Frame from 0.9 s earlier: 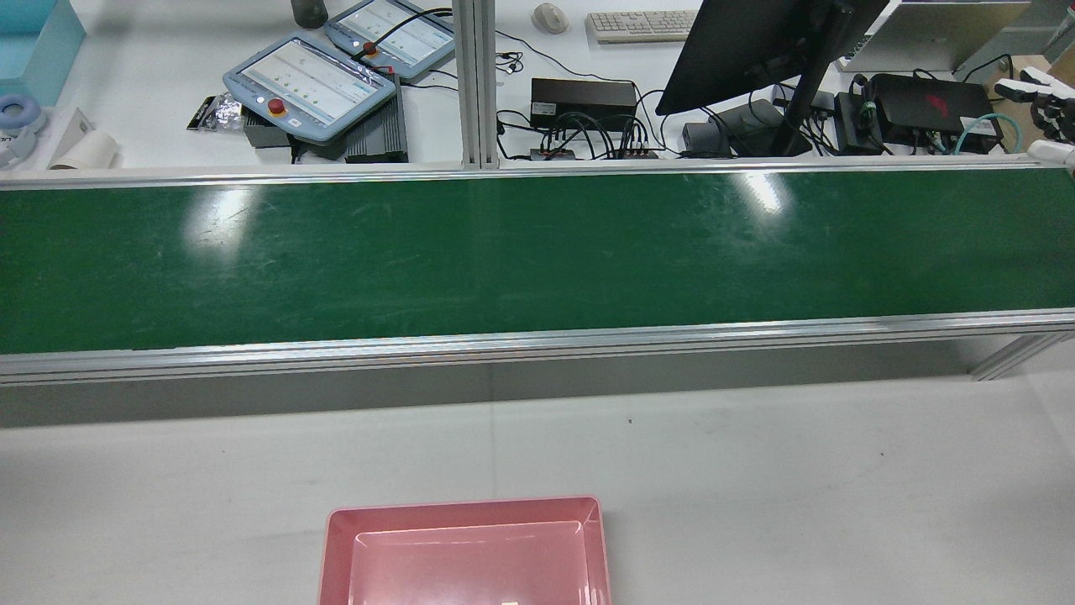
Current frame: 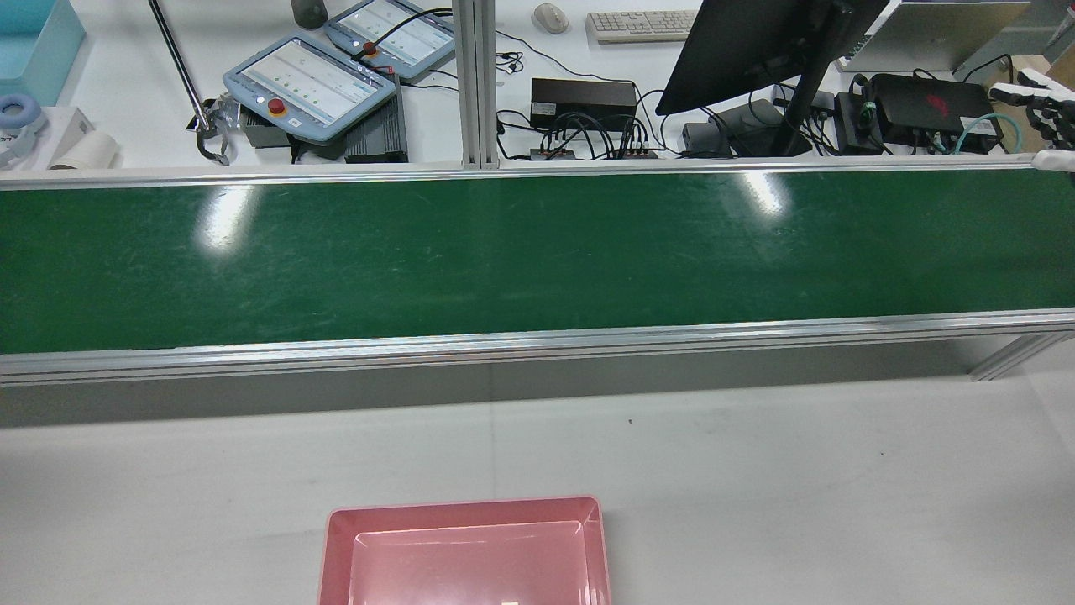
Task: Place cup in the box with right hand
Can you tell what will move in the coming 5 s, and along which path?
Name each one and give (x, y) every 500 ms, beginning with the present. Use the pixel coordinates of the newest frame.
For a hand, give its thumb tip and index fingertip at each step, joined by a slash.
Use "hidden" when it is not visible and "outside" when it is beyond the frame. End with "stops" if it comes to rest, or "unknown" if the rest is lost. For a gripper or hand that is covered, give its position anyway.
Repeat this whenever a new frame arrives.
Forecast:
light blue plastic cup: hidden (27, 230) (116, 228) (206, 225) (305, 221) (405, 218) (499, 215) (592, 213) (680, 212) (767, 210) (851, 208)
right robot hand: (1035, 160)/(993, 91) (1012, 148)/(982, 94) (982, 149)/(951, 90) (951, 150)/(921, 86) (939, 156)/(920, 99) (941, 178)/(916, 108) (934, 198)/(907, 117) (928, 212)/(900, 133) (915, 219)/(889, 143) (902, 225)/(878, 153) (890, 228)/(869, 163)

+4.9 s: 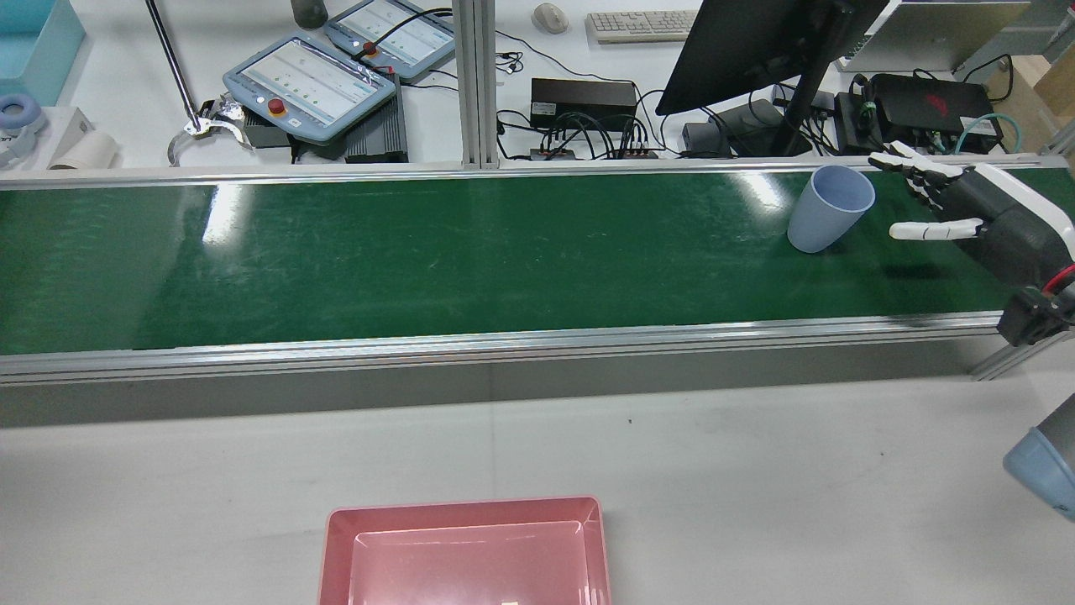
light blue plastic cup: (830, 208) (904, 207) (932, 205) (959, 144) (877, 180) (705, 312) (589, 440) (571, 493) (570, 529) (492, 559) (421, 573)
right robot hand: (892, 230)/(870, 160) (887, 223)/(867, 171) (895, 222)/(875, 187) (914, 169)/(884, 126) (831, 224)/(791, 169) (668, 366)/(622, 302) (558, 500)/(502, 405) (563, 540)/(492, 415) (587, 537)/(486, 425) (695, 368)/(610, 299) (819, 214)/(778, 151)

